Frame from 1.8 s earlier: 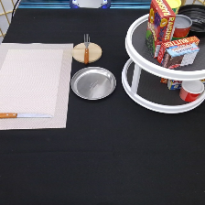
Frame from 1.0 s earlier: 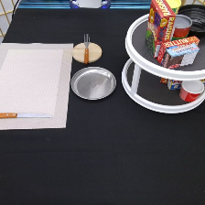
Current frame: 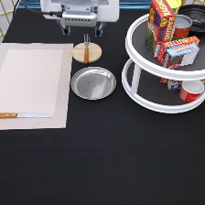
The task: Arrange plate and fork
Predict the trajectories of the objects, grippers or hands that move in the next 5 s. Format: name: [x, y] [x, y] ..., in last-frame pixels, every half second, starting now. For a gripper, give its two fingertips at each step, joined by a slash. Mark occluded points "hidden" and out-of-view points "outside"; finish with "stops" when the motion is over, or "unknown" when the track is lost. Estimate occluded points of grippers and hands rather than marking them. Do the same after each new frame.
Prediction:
round metal plate: [94, 83] [94, 83] [94, 83] [94, 83] [94, 83] [93, 83] [88, 82] [78, 80] [65, 79] [52, 78] [40, 78]
gripper: [69, 34]/[96, 35] [72, 53]/[97, 54] [76, 68]/[100, 69] [80, 78]/[103, 79] [81, 83]/[102, 82] [80, 85]/[100, 83] [74, 84]/[95, 82] [64, 81]/[84, 81] [50, 82]/[70, 83] [36, 84]/[57, 85] [26, 84]/[48, 83]

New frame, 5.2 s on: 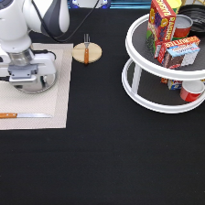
round metal plate: [34, 78] [23, 78] [21, 79] stops
gripper: [21, 83]/[43, 82] [6, 80]/[29, 80] [6, 81]/[29, 81] [18, 83]/[41, 82] [26, 77]/[50, 77] [41, 61]/[66, 62] [60, 50]/[83, 53] [70, 40]/[92, 42] [72, 33]/[93, 35] [74, 33]/[95, 35] [73, 41]/[93, 42]

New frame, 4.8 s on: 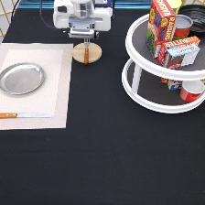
fork with wooden handle: [87, 49] [87, 49] [87, 49] [87, 49] [87, 49] [87, 49] [88, 49] [90, 50] [90, 44] [84, 36] [71, 31]
gripper: [74, 37]/[94, 38] [74, 44]/[93, 44] [75, 49]/[94, 49] [75, 53]/[94, 53] [77, 55]/[95, 55] [77, 56]/[96, 56] [80, 56]/[96, 56] [87, 56]/[90, 56] [91, 55]/[95, 55] [81, 43]/[85, 42] [67, 38]/[71, 38]

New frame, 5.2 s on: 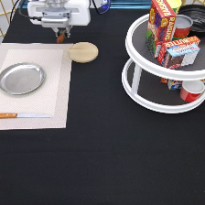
fork with wooden handle: [66, 29] [57, 30] [51, 30] [50, 33] [45, 36] [39, 40] [36, 46] [34, 52] [32, 53] stops
gripper: [62, 37]/[66, 37] [49, 36]/[53, 36] [42, 36]/[46, 36] [43, 36]/[45, 38] [36, 37]/[38, 39] [29, 41]/[30, 43] [27, 47]/[28, 49] [28, 54]/[27, 56] [25, 53]/[24, 55] [29, 51]/[26, 58] [39, 44]/[36, 56]

